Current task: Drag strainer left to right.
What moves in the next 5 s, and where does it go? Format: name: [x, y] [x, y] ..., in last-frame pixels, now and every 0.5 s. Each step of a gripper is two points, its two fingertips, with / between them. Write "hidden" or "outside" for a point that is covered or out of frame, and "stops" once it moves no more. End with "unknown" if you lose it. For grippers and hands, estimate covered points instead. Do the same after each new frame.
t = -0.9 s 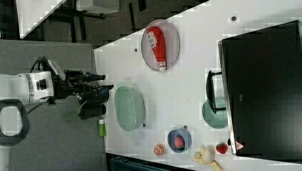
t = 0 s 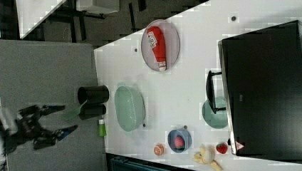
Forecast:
green strainer: [129, 108] [129, 108] [129, 108] [129, 108] [130, 108] [131, 107] [132, 106] [135, 104] [145, 103] [154, 103] [164, 102]
black robot gripper: [65, 107]/[78, 126] [87, 107]/[99, 122] [105, 104]/[113, 120] [124, 102]/[127, 118] [133, 100]/[135, 117] [134, 99]/[137, 117] [135, 98]/[138, 116] [139, 95]/[141, 114] [150, 94]/[151, 114] [161, 92]/[163, 113] [172, 91]/[174, 112]

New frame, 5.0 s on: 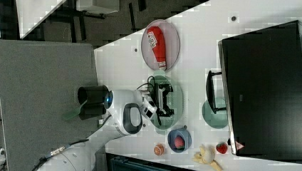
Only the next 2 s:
black robot gripper: [173, 91]/[175, 112] [174, 90]/[176, 111] [174, 90]/[178, 110] [128, 94]/[136, 115] [87, 98]/[98, 119]

